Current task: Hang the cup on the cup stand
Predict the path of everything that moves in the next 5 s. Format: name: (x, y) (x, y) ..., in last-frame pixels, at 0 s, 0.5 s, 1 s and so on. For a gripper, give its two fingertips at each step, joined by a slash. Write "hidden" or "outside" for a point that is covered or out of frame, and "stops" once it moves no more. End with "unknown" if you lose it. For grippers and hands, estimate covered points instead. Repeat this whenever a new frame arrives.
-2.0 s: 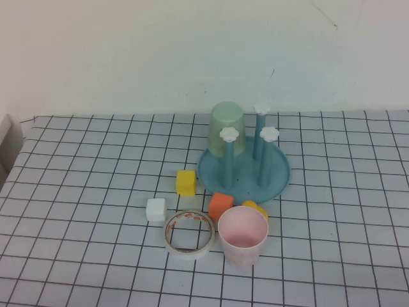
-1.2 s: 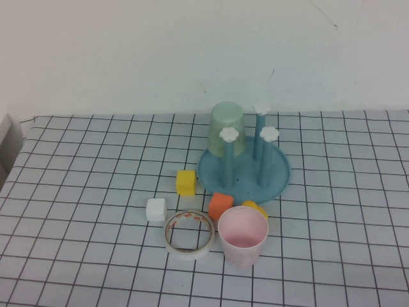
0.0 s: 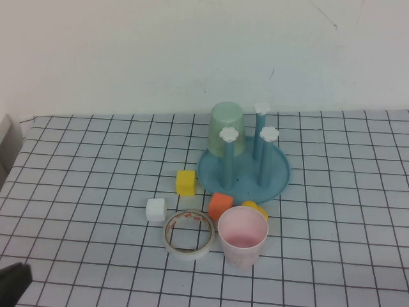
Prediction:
pink cup: (243, 235) (243, 235) (243, 235) (241, 234) (239, 233) (236, 220) (231, 175) (233, 145) (234, 118) (242, 127) (246, 129)
robot's left gripper: (22, 275)/(22, 275) (84, 210)/(84, 210) (197, 212)/(198, 213) (221, 209)/(249, 228) (227, 232)/(237, 238) (230, 205)/(231, 206) (213, 153)/(214, 154) (218, 94)/(220, 96) (213, 85)/(214, 86) (225, 98)/(227, 99) (229, 88)/(231, 89)
robot's right gripper: outside outside outside outside outside outside outside outside outside outside (349, 124)/(343, 161)

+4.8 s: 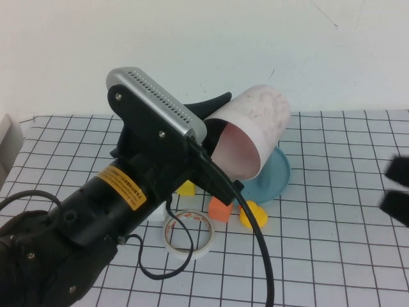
pink cup: (247, 132) (244, 124) (243, 119) (244, 120) (245, 121) (248, 113) (253, 91) (259, 70) (265, 82) (248, 99) (233, 112)
robot's left gripper: (229, 95)/(230, 96) (226, 84)/(228, 85) (224, 83)/(226, 84) (224, 81)/(226, 82) (225, 77)/(227, 78) (226, 76)/(228, 77) (222, 78)/(224, 79) (212, 100)/(244, 121) (151, 178)/(153, 179) (17, 255)/(17, 255) outside
robot's right gripper: (393, 168)/(388, 200) (283, 86)/(286, 123) (277, 74)/(284, 110) (269, 75)/(277, 116) (250, 62)/(255, 111) (236, 67)/(242, 114) (236, 69)/(243, 111) (246, 25)/(265, 49) (243, 64)/(269, 59) (223, 86)/(248, 78) (209, 108)/(229, 92)

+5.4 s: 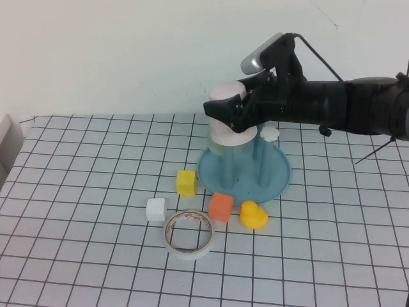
pink cup: (231, 114) (228, 128) (224, 142) (222, 153) stops
robot's right gripper: (208, 107)/(229, 90) (203, 115)/(227, 97) (223, 84)/(231, 82) (325, 43)/(326, 42) outside outside outside outside outside outside outside

